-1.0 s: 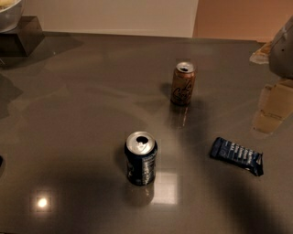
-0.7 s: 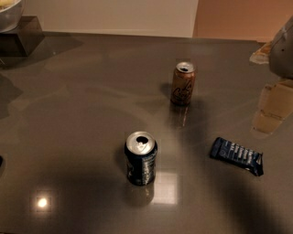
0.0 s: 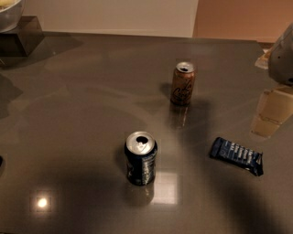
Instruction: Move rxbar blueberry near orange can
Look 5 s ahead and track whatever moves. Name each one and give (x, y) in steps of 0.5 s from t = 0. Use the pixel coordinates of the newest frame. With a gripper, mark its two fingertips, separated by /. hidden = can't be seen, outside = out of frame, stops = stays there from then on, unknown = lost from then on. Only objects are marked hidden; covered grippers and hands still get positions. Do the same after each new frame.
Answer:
dark blue snack bar: (237, 156) (237, 156) (237, 156) (237, 156) (237, 156) (237, 156) (237, 156) (235, 158) (232, 149) (222, 132) (212, 115)
robot gripper: (259, 138)/(258, 64) (256, 154)/(257, 82) (253, 170)/(255, 99) (250, 181)/(253, 113) (246, 183)/(249, 121) (243, 185)/(245, 129) (239, 180)/(239, 144) (239, 170)/(237, 151) (236, 159)/(234, 142) (225, 140)/(225, 125) (215, 122)/(215, 109)

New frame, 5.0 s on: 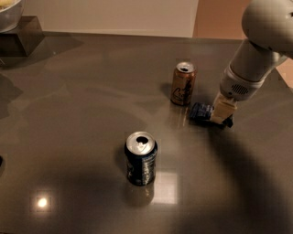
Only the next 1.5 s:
dark blue snack bar: (212, 115) (210, 113) (208, 111) (207, 110)
robot gripper: (215, 122)/(215, 109) (213, 119)/(213, 106) (211, 116)/(212, 103) (210, 114)/(211, 101)

